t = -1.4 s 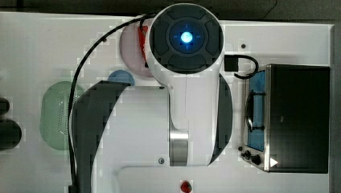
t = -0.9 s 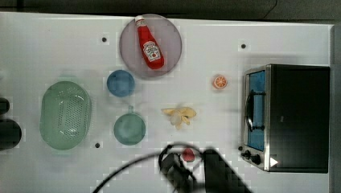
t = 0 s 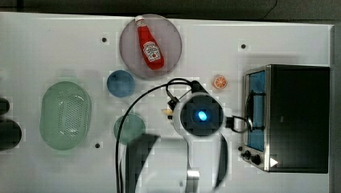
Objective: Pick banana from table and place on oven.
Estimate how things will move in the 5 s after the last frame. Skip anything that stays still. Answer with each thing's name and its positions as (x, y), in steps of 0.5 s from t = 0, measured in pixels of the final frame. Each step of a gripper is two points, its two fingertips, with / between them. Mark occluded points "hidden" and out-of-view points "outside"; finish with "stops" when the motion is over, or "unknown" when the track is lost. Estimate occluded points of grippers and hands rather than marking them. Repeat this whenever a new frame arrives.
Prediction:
peeled toy banana: (179, 116) hidden (179, 116) hidden hidden (182, 98) (214, 105) hidden (297, 110) hidden (282, 112)
gripper: (196, 132)/(177, 110) (187, 122)/(171, 104) (190, 127)/(176, 110) (184, 122)/(176, 112) (181, 116)/(175, 109) (187, 109)/(180, 100) (215, 116)/(207, 103) (260, 127)/(254, 117) (307, 117)/(299, 108) (306, 119)/(295, 109) (306, 125)/(283, 106)

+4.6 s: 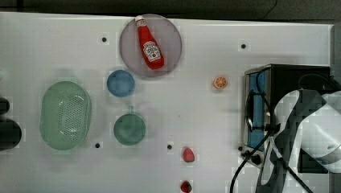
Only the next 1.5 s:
gripper: (303, 121)/(290, 110) (308, 126)/(284, 107) (325, 137)/(292, 115) (238, 142)/(202, 115)

